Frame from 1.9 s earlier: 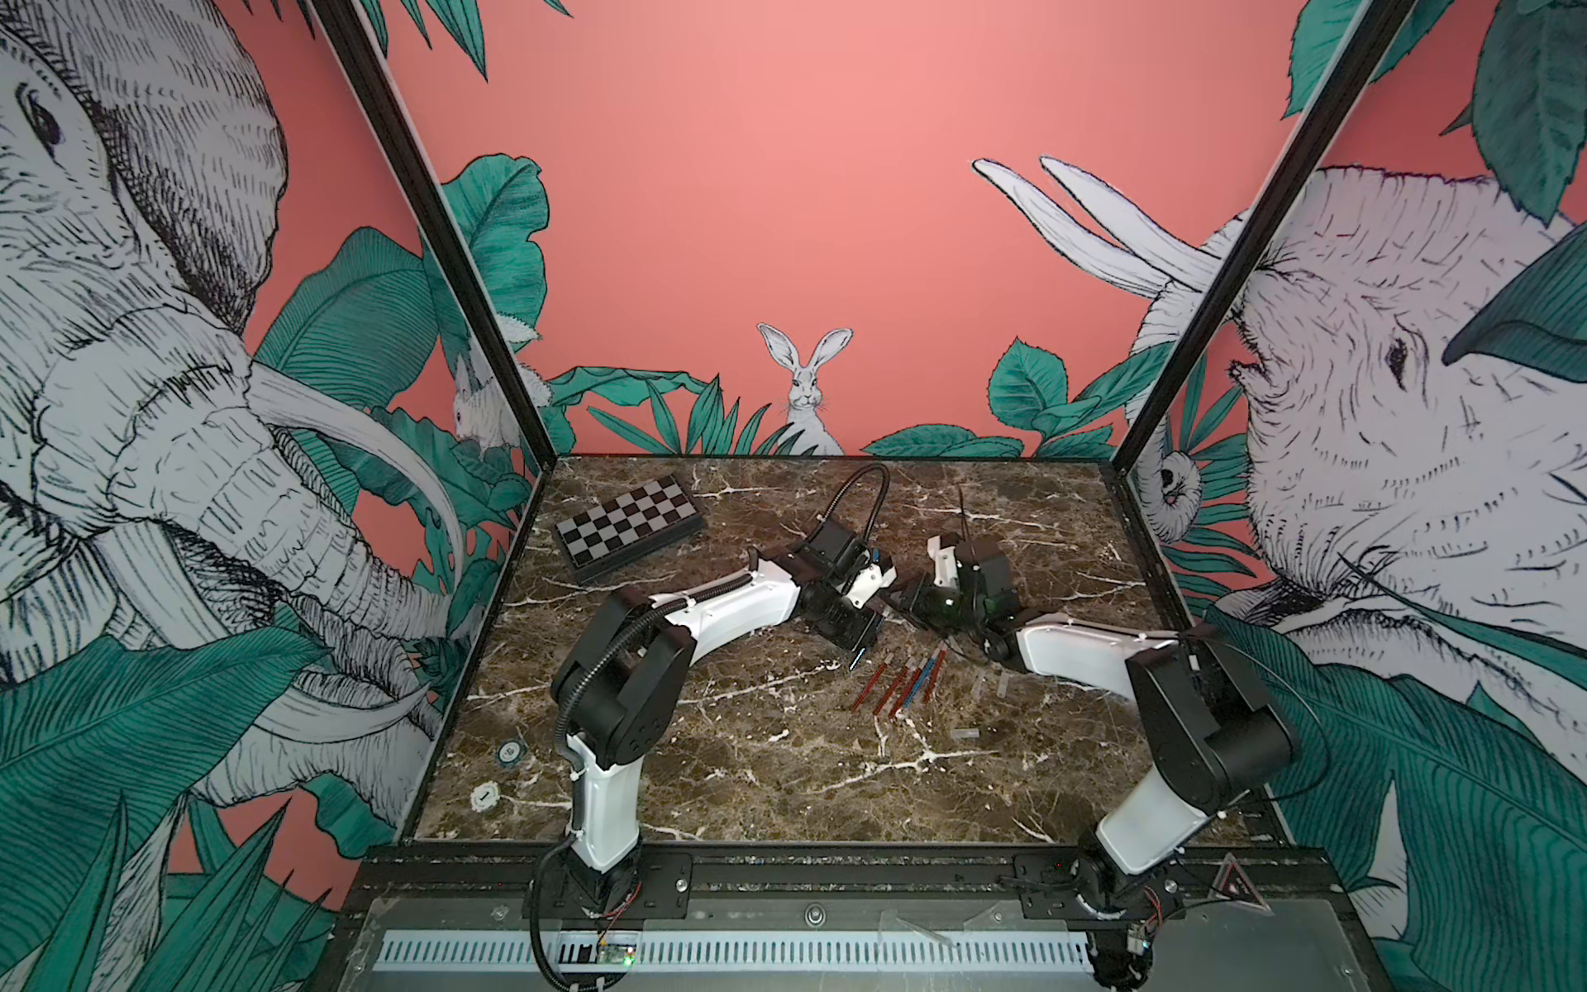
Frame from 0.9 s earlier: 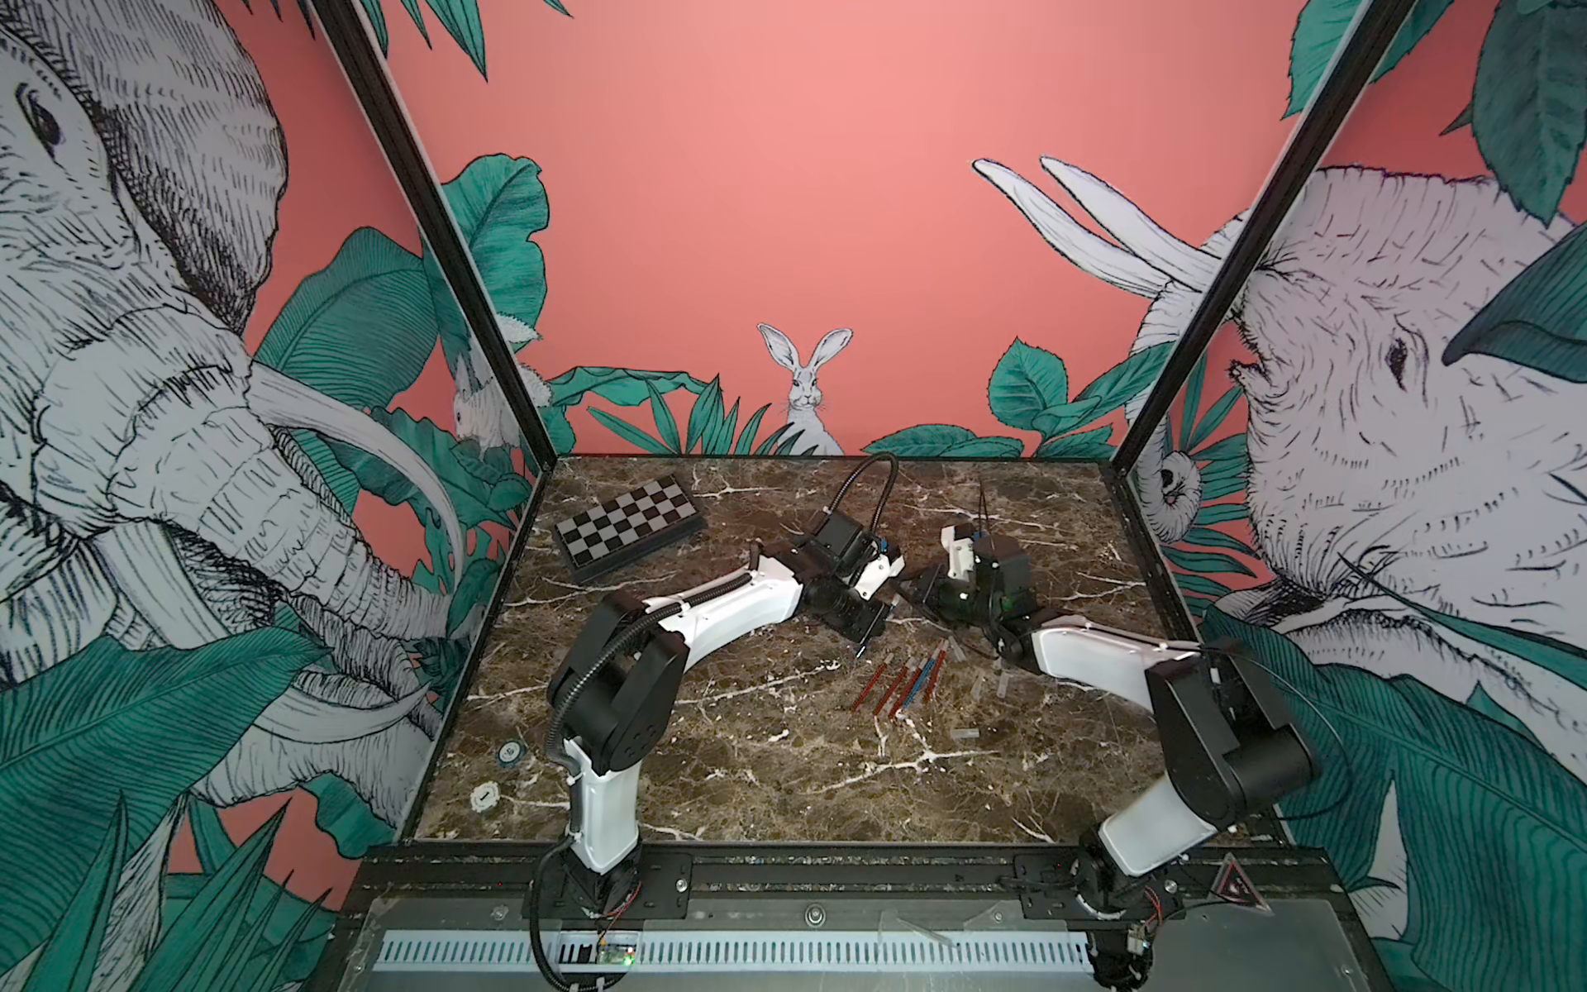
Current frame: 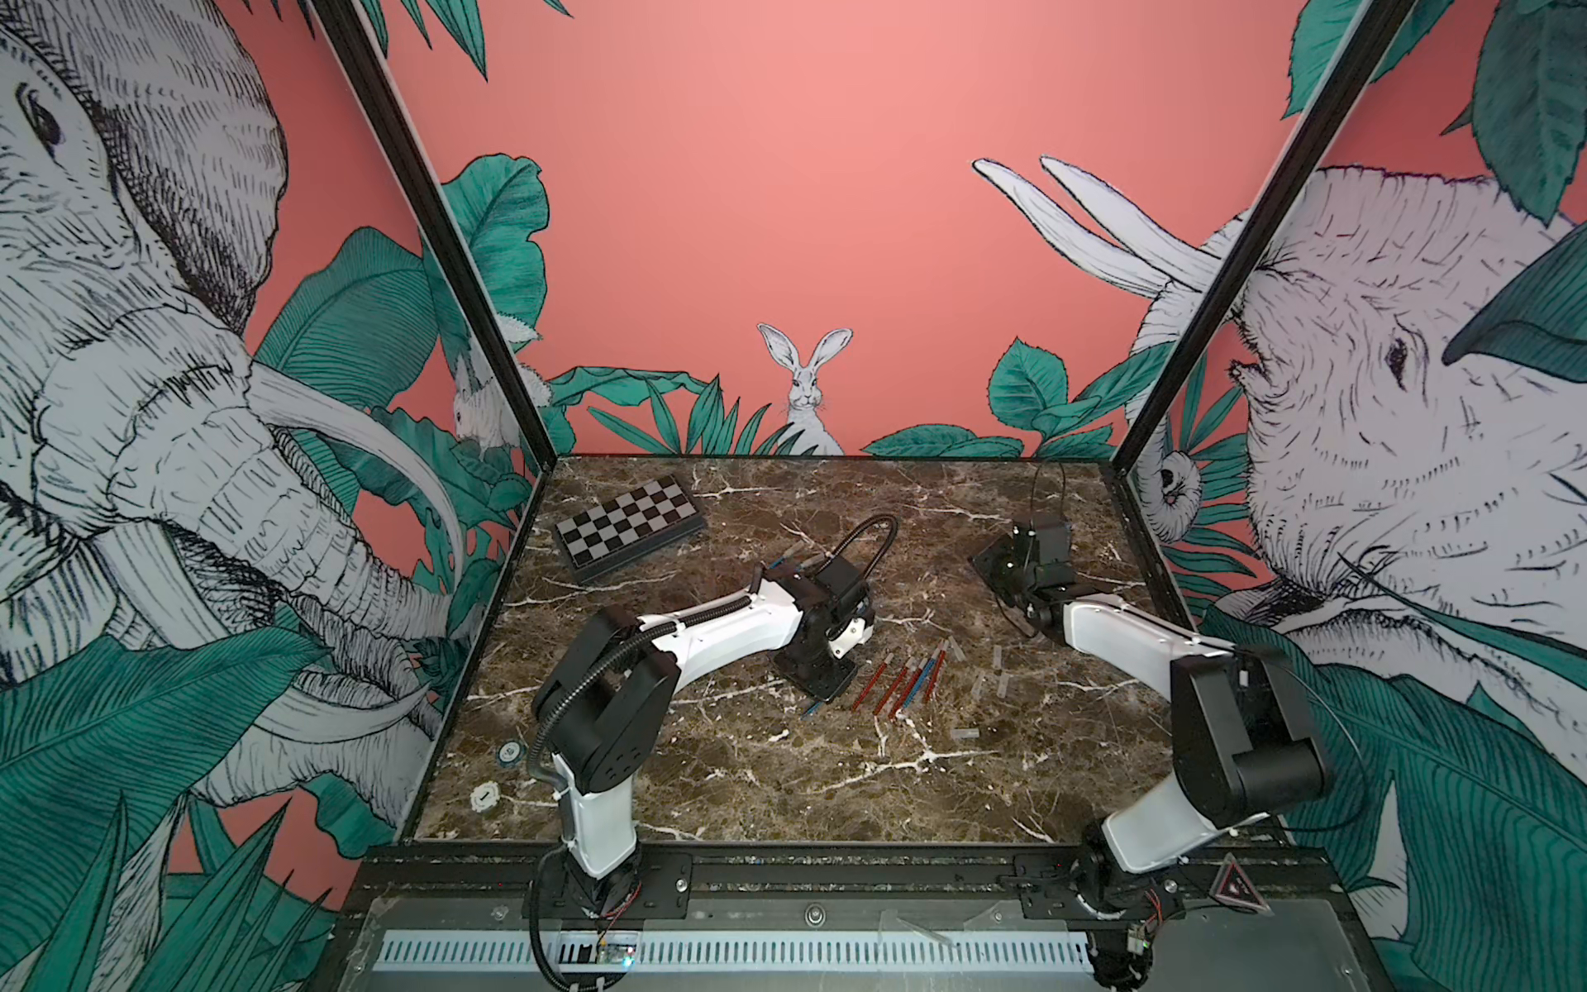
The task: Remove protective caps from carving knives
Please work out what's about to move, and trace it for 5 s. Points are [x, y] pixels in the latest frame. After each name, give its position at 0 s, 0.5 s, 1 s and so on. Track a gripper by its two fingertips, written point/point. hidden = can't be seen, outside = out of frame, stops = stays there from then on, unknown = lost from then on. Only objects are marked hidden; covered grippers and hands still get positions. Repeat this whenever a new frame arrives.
blue carving knife: [826, 687] [833, 670] [839, 657] [842, 657] [846, 658] [848, 662] [855, 667] [860, 672] stops
translucent protective cap: [969, 560] [968, 576] [967, 594] [965, 618] [968, 624] stops
left gripper: [823, 694]/[833, 684] [829, 676]/[839, 667] [834, 662]/[844, 652] [837, 662]/[847, 652] [841, 663]/[850, 653] [842, 665]/[853, 655] [844, 667]/[862, 655] [831, 653]/[851, 639] [806, 629]/[826, 614] [781, 605]/[801, 588] [773, 598]/[792, 581]
right gripper: [967, 558]/[972, 565] [966, 572]/[971, 579] [964, 589]/[969, 597] [962, 612]/[968, 620] [962, 615]/[971, 627] [966, 614]/[978, 630] [977, 611]/[990, 630] [982, 606]/[993, 626] [982, 599]/[992, 621] stops

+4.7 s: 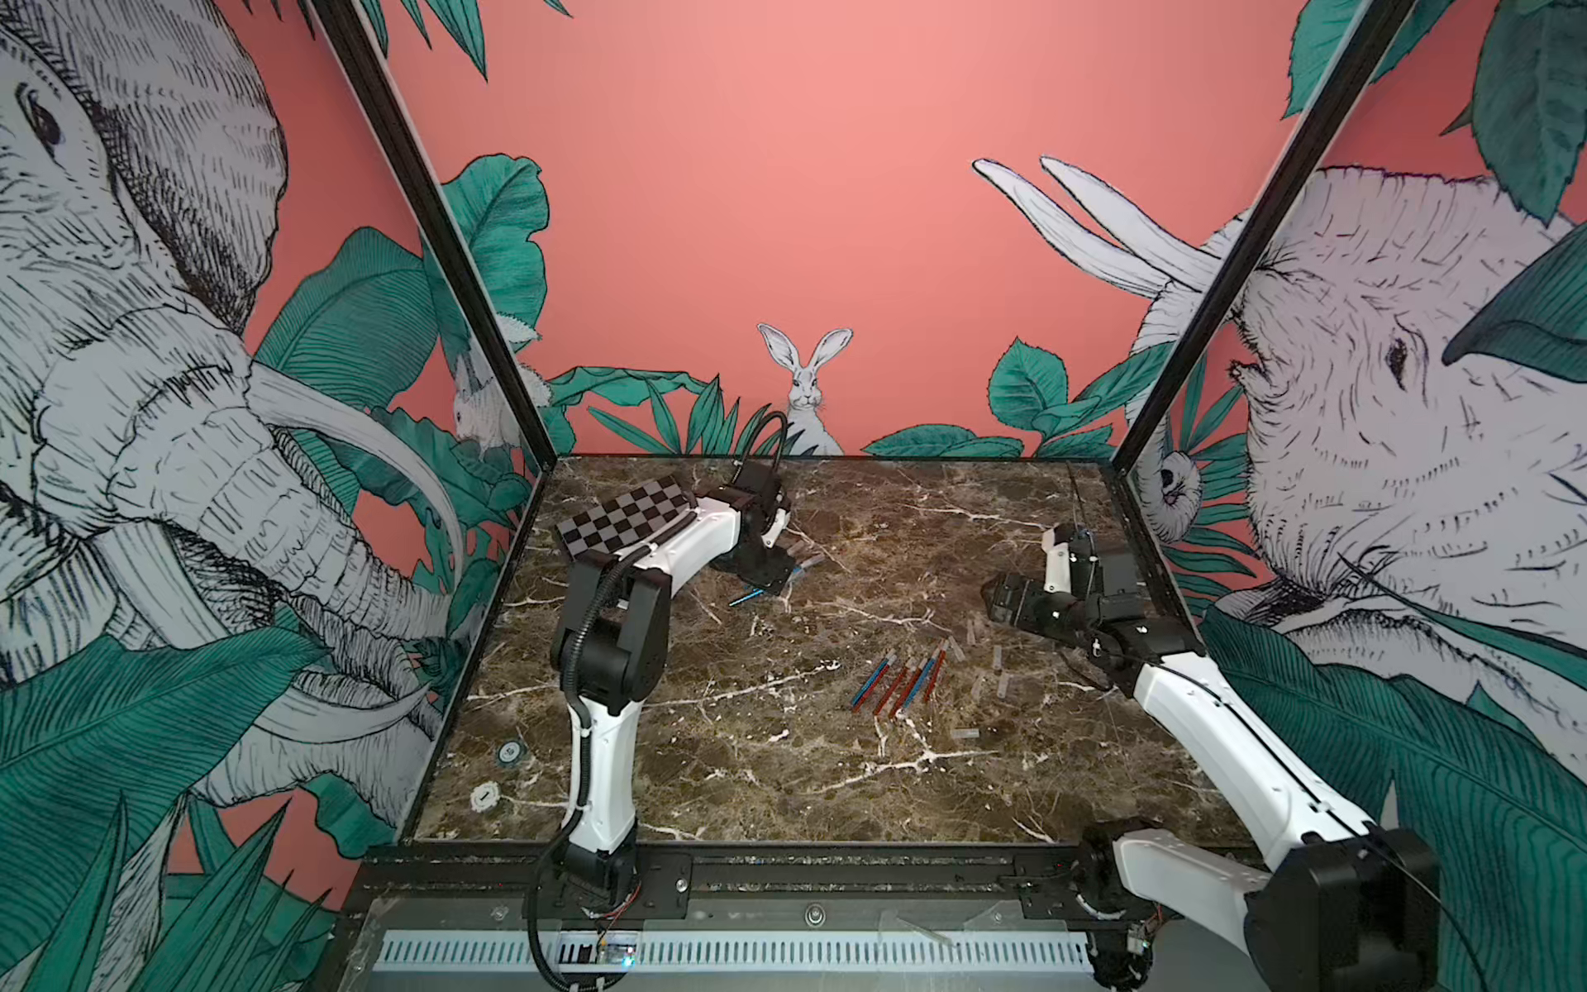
blue carving knife: [759, 590] [759, 590] [759, 590] [761, 592] [769, 605] [772, 616] [778, 623] [787, 631] [795, 638] [806, 642] [831, 638]
left gripper: [771, 595]/[791, 578] [774, 600]/[792, 583] [776, 604]/[793, 588] [780, 608]/[795, 595] [785, 619]/[797, 607] [780, 625]/[793, 614] [779, 630]/[791, 620] [783, 635]/[795, 625] [791, 639]/[803, 630] [803, 642]/[813, 632] [826, 640]/[836, 630]
right gripper: [982, 590]/[989, 613] [981, 589]/[989, 612] [980, 588]/[989, 611] [979, 588]/[989, 610] [979, 591]/[989, 613] [979, 592]/[989, 614] [979, 593]/[989, 615] [981, 593]/[989, 615] [975, 594]/[983, 616] [951, 594]/[961, 617] [882, 591]/[894, 613]

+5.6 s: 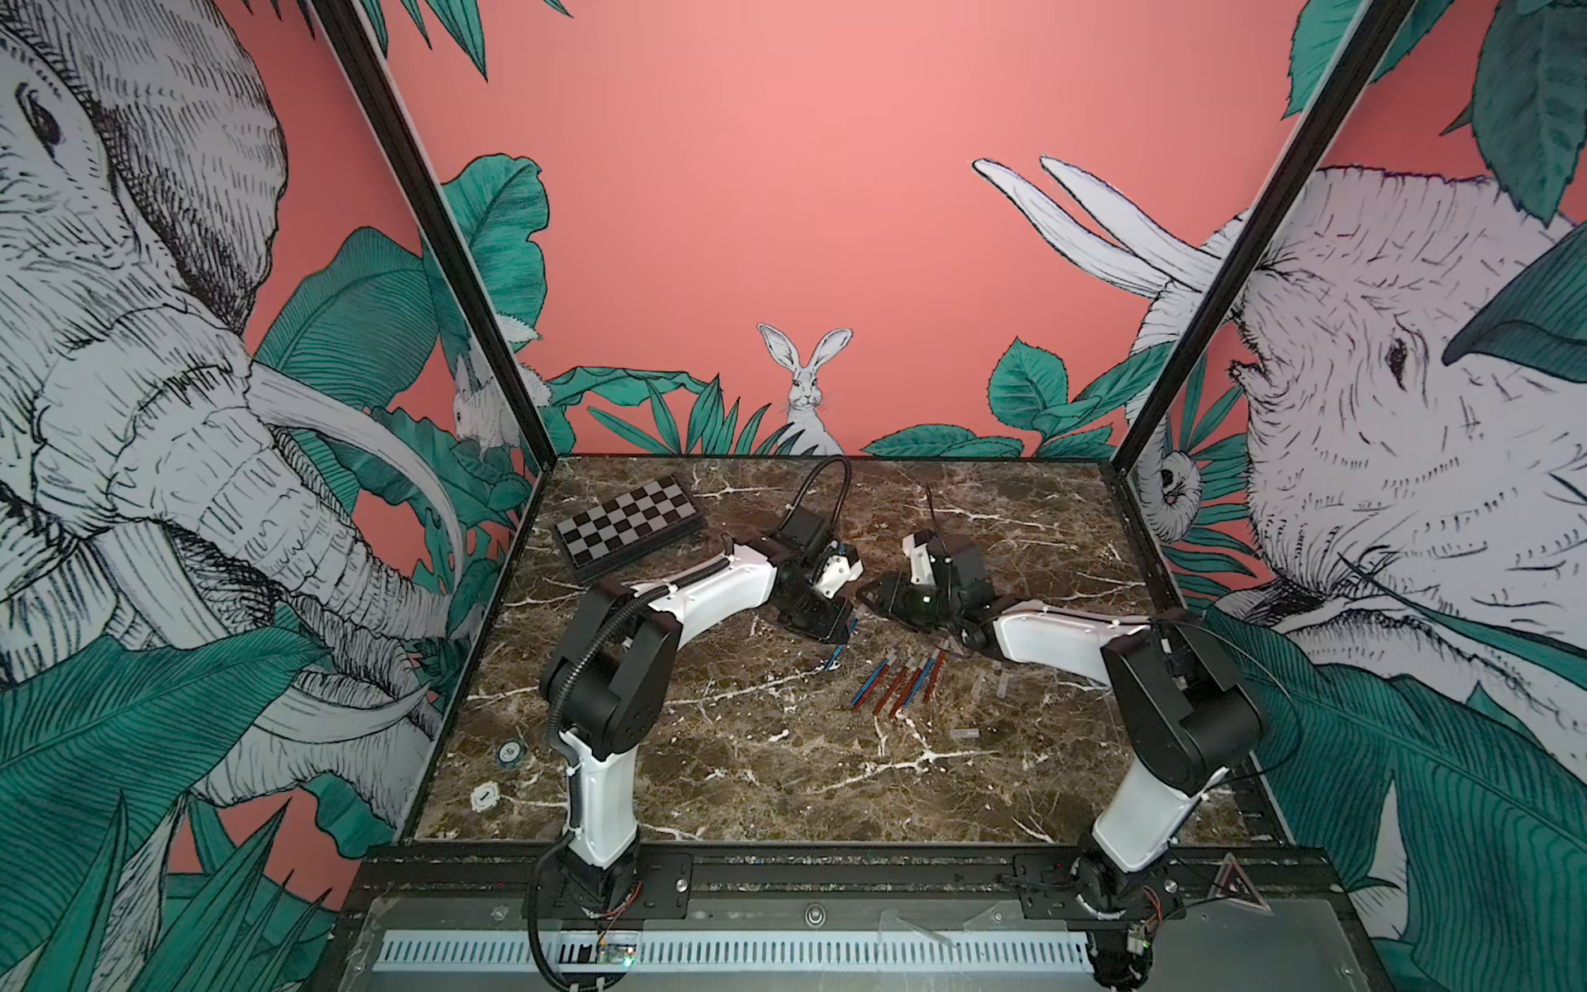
blue carving knife: [843, 640] [848, 637] [850, 637] [847, 637] [846, 637] [849, 639] [858, 645] [858, 645] [863, 645] [873, 635] [909, 613]
translucent protective cap: [856, 608] [860, 605] [862, 605] [863, 605] [863, 605] [866, 607] [875, 613] [878, 613] [883, 613] [893, 605] [933, 587]
left gripper: [838, 642]/[848, 632] [843, 637]/[853, 627] [845, 637]/[855, 627] [845, 637]/[855, 627] [843, 637]/[853, 627] [846, 640]/[856, 630] [853, 647]/[863, 637] [853, 650]/[863, 640] [858, 650]/[868, 640] [863, 650]/[875, 637] [844, 681]/[860, 666]
right gripper: [858, 593]/[870, 613] [858, 595]/[868, 613] [860, 597]/[868, 611] [860, 598]/[867, 610] [860, 598]/[865, 610] [864, 599]/[869, 611] [873, 603]/[878, 615] [875, 603]/[880, 615] [880, 603]/[885, 615] [890, 595]/[895, 608] [930, 581]/[935, 591]

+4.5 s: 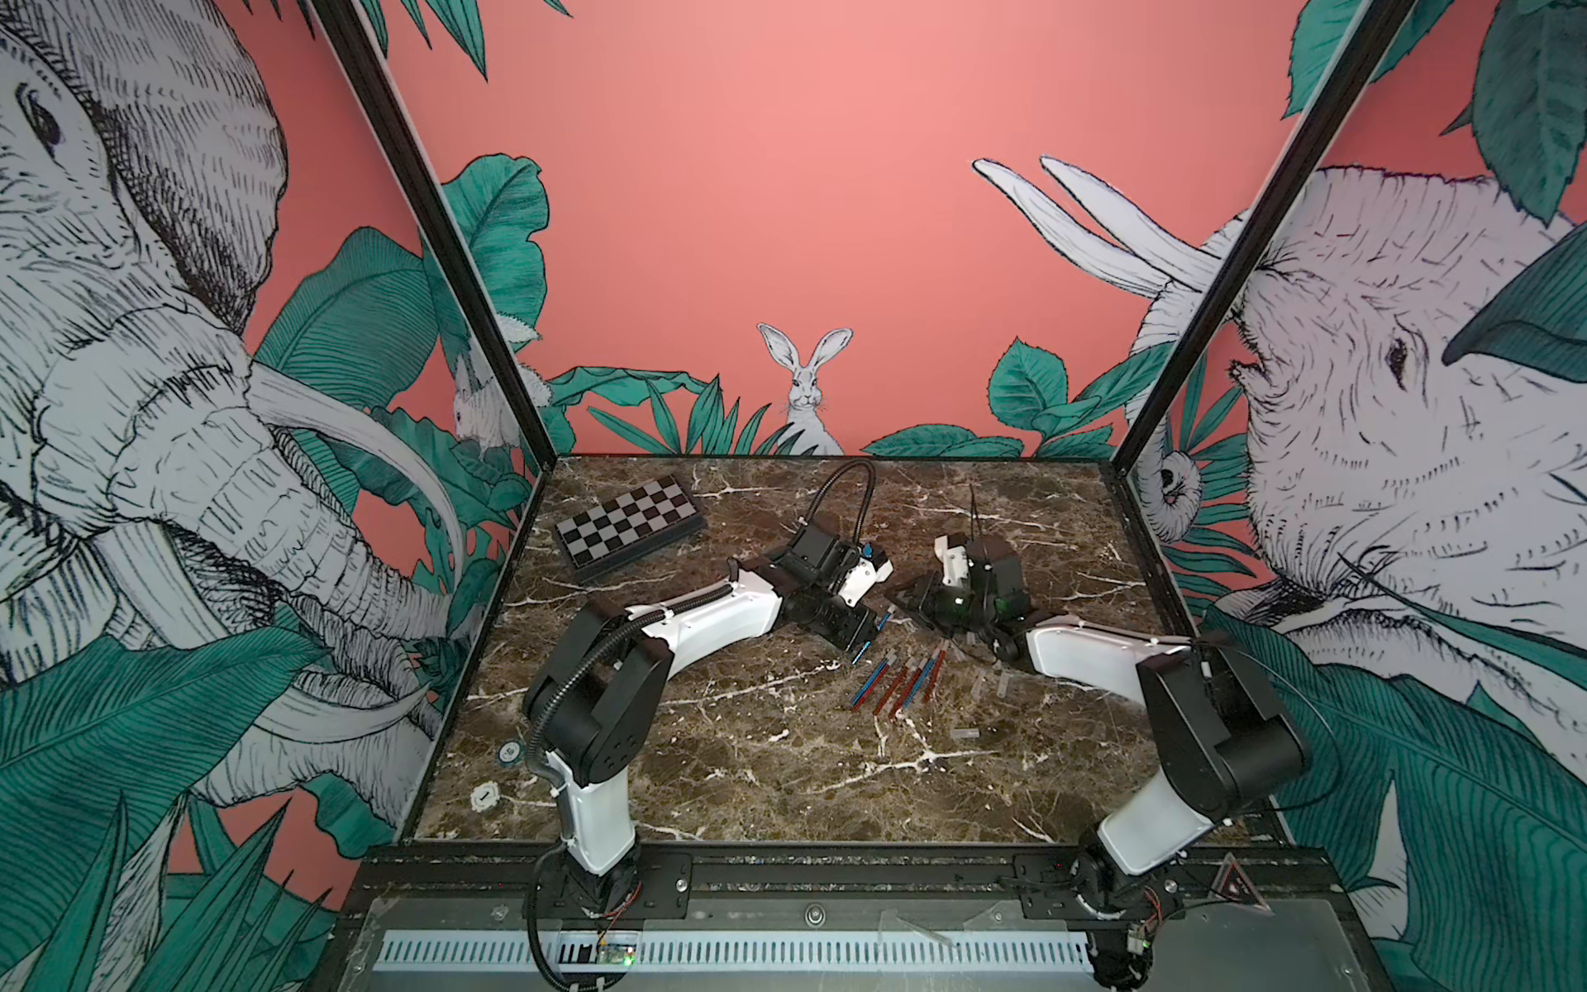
blue carving knife: [873, 635] [909, 613] [937, 595] [930, 596] [896, 613] [875, 619] [861, 621] [855, 623] [853, 625] [833, 667] [828, 673]
translucent protective cap: [893, 605] [933, 587] [965, 573] [957, 574] [917, 589] [896, 593] [885, 595] [880, 595] [878, 595] [918, 558] [935, 564]
left gripper: [863, 650]/[875, 637] [844, 681]/[860, 666] [828, 707]/[848, 689] [856, 681]/[876, 664] [870, 656]/[889, 638] [863, 647]/[883, 630] [856, 638]/[876, 623] [852, 634]/[870, 620] [849, 633]/[864, 620] [830, 670]/[843, 660] [826, 676]/[838, 666]
right gripper: [890, 595]/[895, 608] [930, 581]/[935, 591] [962, 570]/[967, 578] [954, 569]/[959, 576] [915, 584]/[920, 592] [893, 588]/[898, 596] [882, 588]/[887, 597] [877, 588]/[882, 598] [876, 588]/[881, 598] [915, 552]/[920, 562] [933, 559]/[938, 569]

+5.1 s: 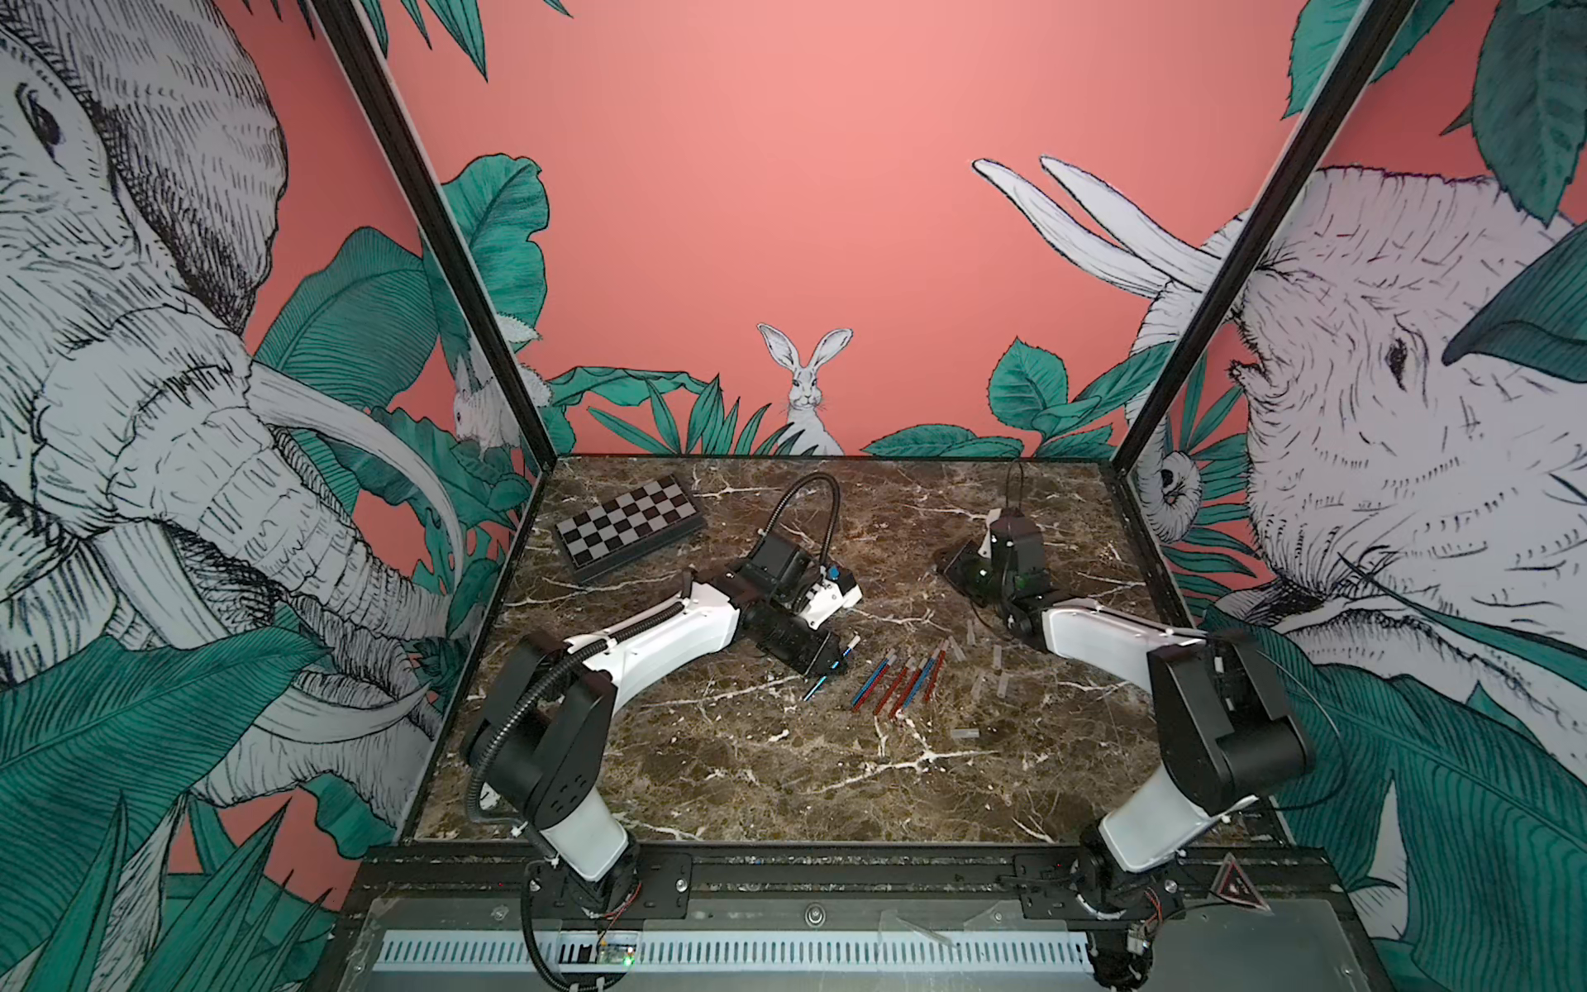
blue carving knife: [828, 672] [826, 670] [824, 668] [837, 673] [866, 686] [878, 692] stops
translucent protective cap: [937, 568] [938, 587] [939, 605] stops
left gripper: [826, 675]/[838, 665] [825, 670]/[837, 661] [824, 666]/[836, 656] [830, 659]/[844, 648] [841, 645]/[859, 632] [821, 615]/[841, 599] [788, 583]/[808, 566] stops
right gripper: [935, 563]/[940, 573] [936, 582]/[941, 591] [937, 600]/[942, 610] [941, 604]/[952, 620] [951, 594]/[963, 613] stops

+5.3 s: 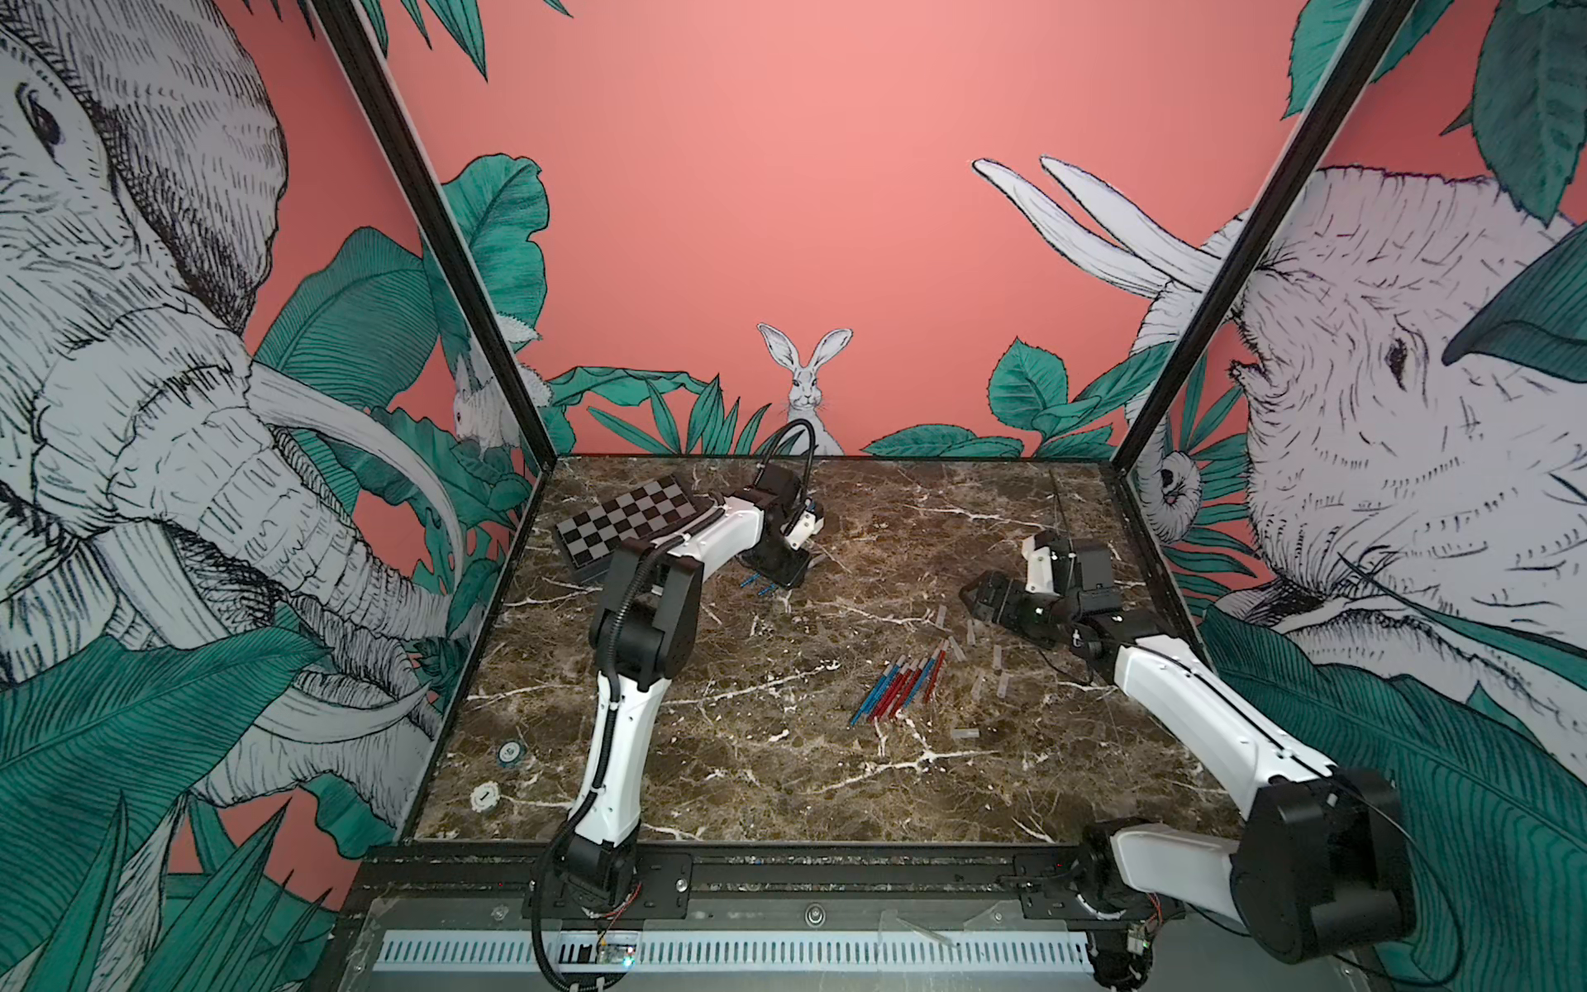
blue carving knife: [776, 583] [781, 586] [786, 589] [791, 593] [820, 604] [855, 612] [865, 620] [865, 620] [864, 634] [864, 648] [863, 660]
translucent protective cap: [811, 563] [814, 564] [817, 565] [821, 565] [848, 575] [883, 580] [885, 587] [885, 588] [901, 582] [917, 575] [930, 570]
left gripper: [789, 588]/[803, 575] [790, 589]/[804, 577] [792, 591]/[805, 579] [793, 593]/[806, 580] [821, 604]/[833, 592] [853, 614]/[866, 602] [862, 620]/[875, 607] [863, 620]/[875, 608] [864, 634]/[875, 622] [865, 648]/[875, 636] [865, 660]/[875, 647]
right gripper: [960, 593]/[969, 615] [960, 593]/[969, 615] [960, 593]/[969, 615] [960, 593]/[969, 615] [940, 593]/[952, 615] [894, 586]/[906, 606] [881, 578]/[893, 596] [883, 578]/[890, 590] [899, 573]/[905, 585] [915, 569]/[920, 580] [927, 565]/[932, 575]

